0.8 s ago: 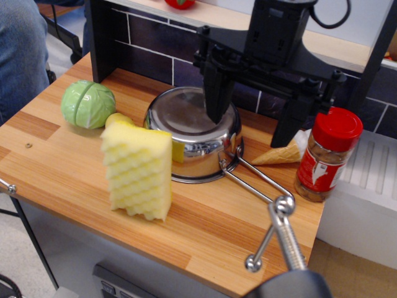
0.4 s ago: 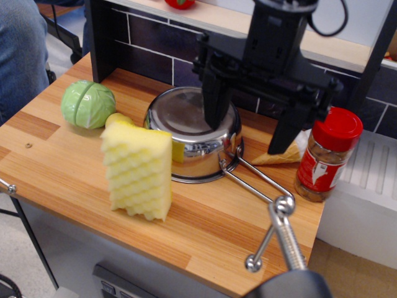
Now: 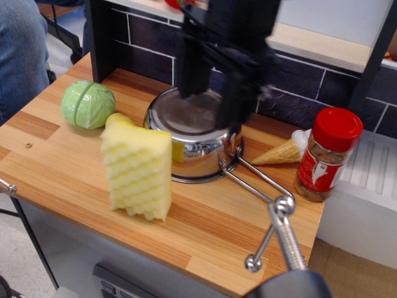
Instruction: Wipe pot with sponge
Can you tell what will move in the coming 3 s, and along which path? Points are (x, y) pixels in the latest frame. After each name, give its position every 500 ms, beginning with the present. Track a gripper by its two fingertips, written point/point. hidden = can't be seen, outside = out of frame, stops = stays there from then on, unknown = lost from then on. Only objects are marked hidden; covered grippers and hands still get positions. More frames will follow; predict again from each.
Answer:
yellow sponge: (138, 171) (138, 171) (140, 169) (142, 166) (143, 163) (179, 117) (187, 92)
black gripper: (188, 97)/(224, 128) (179, 102)/(167, 138) (170, 114)/(152, 145) (161, 127)/(147, 150) (152, 140)/(143, 155) (177, 84)/(172, 94) (184, 56)/(180, 65)

